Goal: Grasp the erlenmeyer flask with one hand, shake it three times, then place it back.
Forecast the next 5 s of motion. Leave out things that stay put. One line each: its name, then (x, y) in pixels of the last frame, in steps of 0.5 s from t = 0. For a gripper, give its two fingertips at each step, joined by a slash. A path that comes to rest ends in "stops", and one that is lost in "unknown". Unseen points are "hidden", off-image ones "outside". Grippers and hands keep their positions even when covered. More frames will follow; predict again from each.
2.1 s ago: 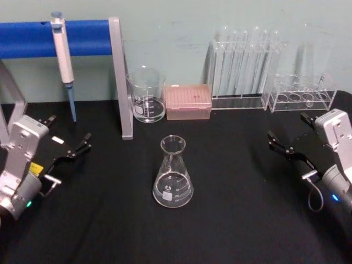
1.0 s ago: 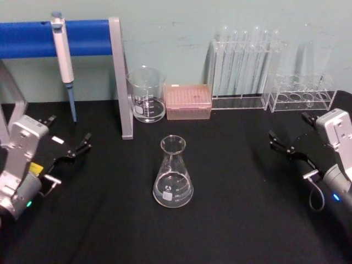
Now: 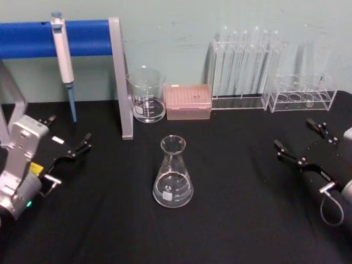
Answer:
robot's right gripper: (280, 143)/(310, 123) (264, 154)/(292, 132) (239, 162)/(263, 137) (217, 171)/(239, 144) (202, 173)/(221, 145) (190, 173)/(207, 145) (177, 172)/(193, 144) (166, 172)/(182, 143) (162, 167)/(178, 139) stops

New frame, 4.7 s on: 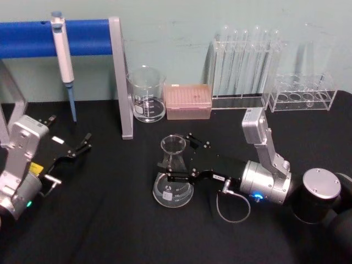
glass erlenmeyer flask: (173, 175) (173, 175) (173, 175) (173, 175) (173, 175) (173, 175) (173, 175) (171, 163) (168, 151) (170, 148) (177, 142)
robot's right gripper: (161, 166)/(177, 138) (161, 166)/(177, 138) (161, 166)/(177, 138) (161, 164)/(176, 139) (164, 158)/(172, 145) (165, 158)/(172, 145) (165, 158)/(172, 145) (164, 146)/(172, 133) (161, 133)/(169, 119) (159, 132)/(167, 118) (170, 124)/(179, 111)

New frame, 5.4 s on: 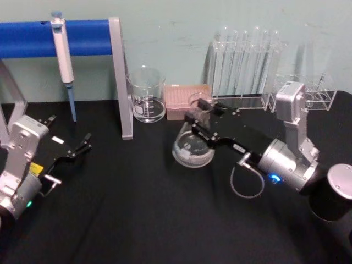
glass erlenmeyer flask: (196, 134) (243, 123) (219, 130) (194, 136) (159, 153) (166, 149) (206, 134) (253, 130) (256, 130) (226, 134) (187, 144)
robot's right gripper: (192, 114)/(203, 103) (240, 102)/(254, 94) (243, 103)/(257, 95) (188, 116)/(199, 106) (147, 136)/(157, 122) (149, 132)/(159, 119) (201, 112)/(213, 102) (260, 108)/(274, 101) (262, 107)/(276, 100) (220, 110)/(233, 101) (177, 121)/(188, 110)

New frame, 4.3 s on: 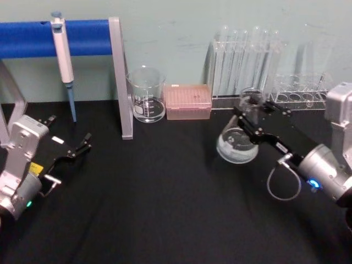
glass erlenmeyer flask: (241, 130) (202, 140) (163, 150) (152, 155) (153, 162) (159, 168) (161, 173) (162, 175) (162, 177) stops
robot's right gripper: (239, 108)/(252, 100) (192, 116)/(203, 106) (154, 130)/(164, 117) (143, 135)/(153, 122) (143, 142)/(152, 129) (149, 149)/(157, 136) (150, 154)/(158, 141) (150, 157)/(159, 144) (151, 159)/(159, 147) (152, 160)/(160, 148) (153, 161)/(161, 149)

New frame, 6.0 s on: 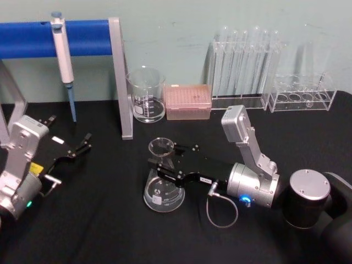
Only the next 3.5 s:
robot's right gripper: (153, 162)/(161, 149) (149, 168)/(165, 145) (148, 169)/(167, 143) (150, 170)/(169, 143) (173, 179)/(191, 152) (214, 150)/(239, 129) (230, 130)/(259, 116) (230, 128)/(258, 116)

